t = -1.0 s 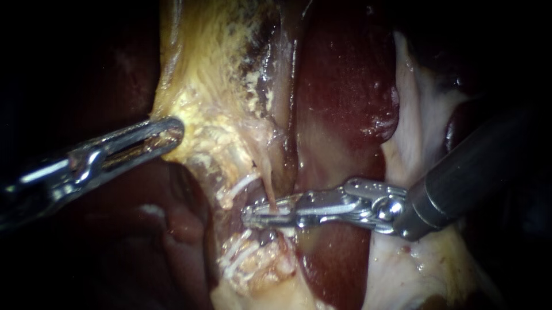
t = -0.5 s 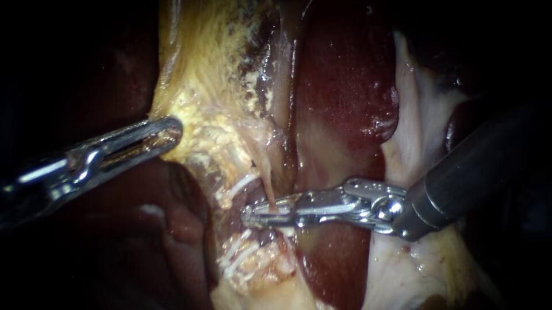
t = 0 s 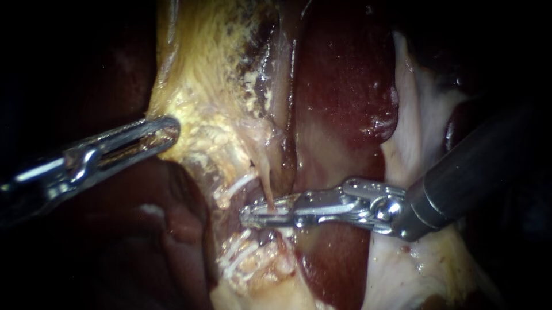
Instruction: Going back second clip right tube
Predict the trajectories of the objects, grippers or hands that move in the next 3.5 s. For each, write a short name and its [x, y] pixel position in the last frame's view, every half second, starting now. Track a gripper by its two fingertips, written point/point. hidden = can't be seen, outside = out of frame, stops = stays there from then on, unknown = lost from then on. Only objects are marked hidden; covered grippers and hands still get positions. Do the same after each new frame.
right gripper: [242, 211]/[242, 223] [254, 199]/[253, 238] [260, 196]/[260, 241] [271, 189]/[272, 237] [285, 179]/[287, 228] [298, 169]/[303, 220] [311, 157]/[316, 212] [324, 145]/[330, 204]

